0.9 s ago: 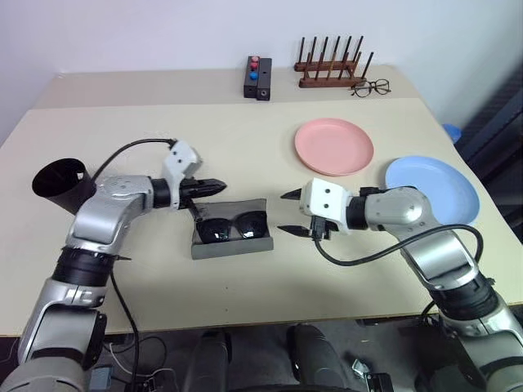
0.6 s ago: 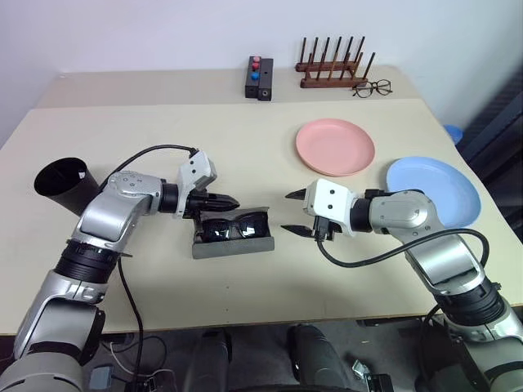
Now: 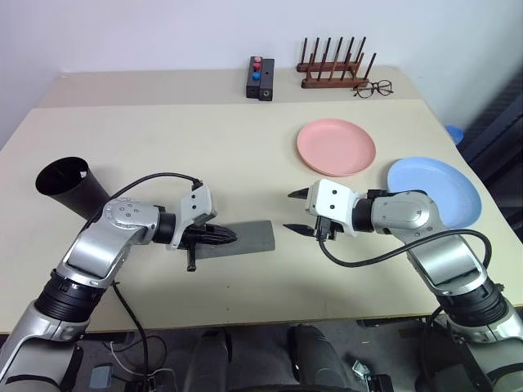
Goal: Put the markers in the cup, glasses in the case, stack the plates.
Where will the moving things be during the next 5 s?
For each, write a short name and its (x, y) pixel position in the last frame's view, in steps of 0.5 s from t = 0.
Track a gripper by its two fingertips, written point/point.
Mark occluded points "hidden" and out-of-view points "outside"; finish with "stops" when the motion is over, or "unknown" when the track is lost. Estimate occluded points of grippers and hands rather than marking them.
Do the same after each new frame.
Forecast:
pink plate: (335, 147) (335, 147) (335, 147) (337, 144) (358, 132) (417, 143) (446, 174) (442, 196) stops
left gripper: (237, 236)/(237, 238) (223, 210)/(224, 212) (224, 214)/(225, 216) (228, 212)/(229, 214) (240, 206)/(241, 209) (272, 197)/(273, 200) (285, 189)/(287, 193) (275, 185)/(277, 189) (270, 196)/(271, 199) (269, 193)/(271, 197) (267, 189)/(269, 192)
right gripper: (283, 225)/(288, 195) (302, 201)/(312, 176) (316, 188)/(328, 168) (326, 177)/(334, 166) (345, 173)/(347, 165) (394, 183)/(397, 174) (410, 199)/(421, 185) (395, 207)/(418, 181) (355, 220)/(381, 196) (358, 211)/(381, 194) (355, 205)/(381, 189)

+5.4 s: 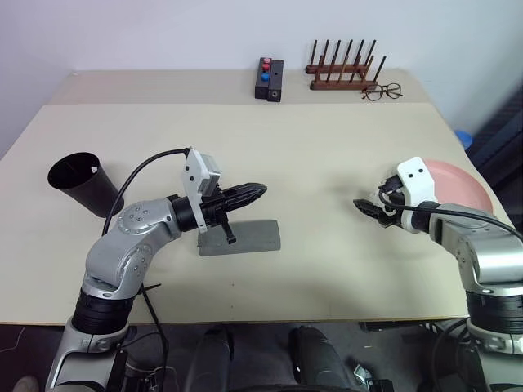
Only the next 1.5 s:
crumpled white paper: (381, 201) (374, 202) (391, 178) (416, 191)
right gripper: (353, 201)/(381, 185) (362, 206)/(373, 196) (382, 181)/(389, 175) (412, 185)/(422, 171)

